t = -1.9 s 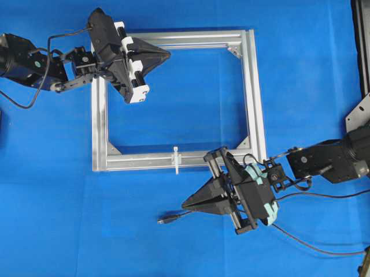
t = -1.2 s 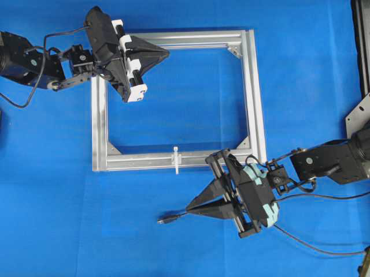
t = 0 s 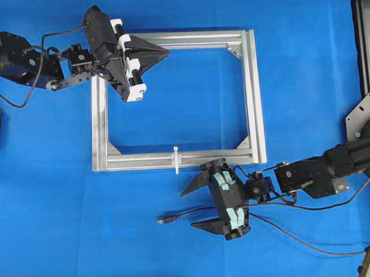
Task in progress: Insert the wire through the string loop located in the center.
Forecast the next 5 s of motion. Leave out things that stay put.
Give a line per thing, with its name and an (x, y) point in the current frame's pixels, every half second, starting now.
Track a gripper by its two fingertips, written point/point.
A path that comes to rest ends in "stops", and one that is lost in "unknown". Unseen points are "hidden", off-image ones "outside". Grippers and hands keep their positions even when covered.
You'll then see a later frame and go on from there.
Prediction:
black wire with plug: (265, 220) (265, 220) (266, 218) (266, 216) (267, 214) (267, 214) (267, 214) (267, 214) (282, 204) (288, 194) (286, 177)
robot's right gripper: (190, 229)/(182, 197) (188, 221)/(184, 204) (186, 213)/(186, 212) (188, 213)/(188, 212) (191, 213)/(190, 212) (191, 213)/(190, 212) (191, 213)/(191, 212) (191, 213)/(191, 212) (215, 204)/(215, 203) (229, 199)/(229, 198) (219, 161)/(219, 160)

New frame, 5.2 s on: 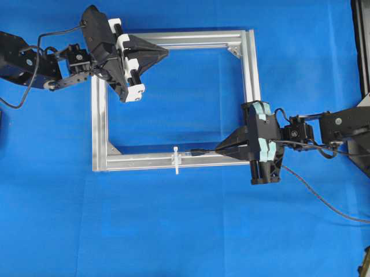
black wire with plug: (285, 168) (285, 168) (285, 168) (284, 168) (284, 168) (284, 168) (278, 171) (266, 175) (262, 178) stops
robot's left gripper: (164, 56)/(165, 58) (164, 56)/(165, 58) (164, 56)/(165, 58) (164, 56)/(165, 58) (164, 55)/(165, 58) (164, 55)/(165, 58) (164, 56)/(165, 58) (164, 56)/(165, 58) (165, 56)/(165, 58) (165, 63)/(166, 66) (163, 108)/(163, 111)
robot's right gripper: (217, 152)/(217, 151) (216, 152)/(216, 151) (216, 152)/(216, 151) (216, 152)/(216, 151) (216, 152)/(216, 151) (216, 152)/(216, 151) (207, 155)/(207, 154) (183, 158)/(183, 157) (178, 159)/(178, 158) stops

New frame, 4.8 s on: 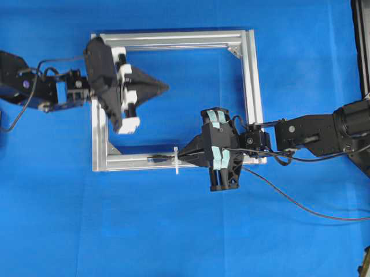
robot's left gripper: (164, 89)/(164, 91) (160, 139)/(160, 141) (157, 160)/(156, 163) (157, 156)/(155, 169) (161, 149)/(155, 188) (161, 152)/(155, 189) (161, 152)/(155, 189) (161, 153)/(156, 189) (161, 154)/(156, 188) (159, 165)/(158, 171) (160, 164)/(159, 170)
robot's right gripper: (178, 159)/(178, 158) (178, 159)/(178, 158) (178, 159)/(178, 158) (178, 159)/(178, 158) (178, 159)/(178, 158) (178, 159)/(178, 158) (178, 159)/(178, 158) (178, 159)/(178, 158) (178, 159)/(178, 158) (178, 163)/(178, 162) (178, 167)/(178, 158)

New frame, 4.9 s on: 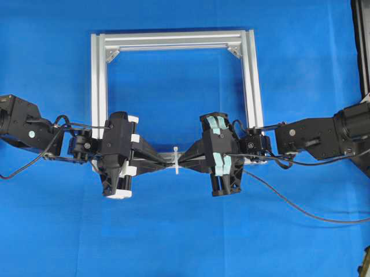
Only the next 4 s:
black wire with plug: (262, 182) (261, 183) (257, 184) (239, 193) (227, 197) (221, 195) stops
robot's left gripper: (160, 164)/(159, 170) (160, 164)/(159, 170) (153, 163)/(153, 169) (121, 155)/(120, 161) (85, 154)/(84, 160) (79, 153)/(78, 159) (81, 140)/(74, 173) (84, 141)/(78, 171) (89, 141)/(82, 172)
robot's right gripper: (178, 164)/(178, 160) (179, 180)/(177, 143) (179, 181)/(177, 143) (181, 183)/(179, 146) (184, 187)/(182, 150) (185, 187)/(182, 150) (184, 187)/(181, 150) (186, 186)/(183, 148) (190, 184)/(187, 144)

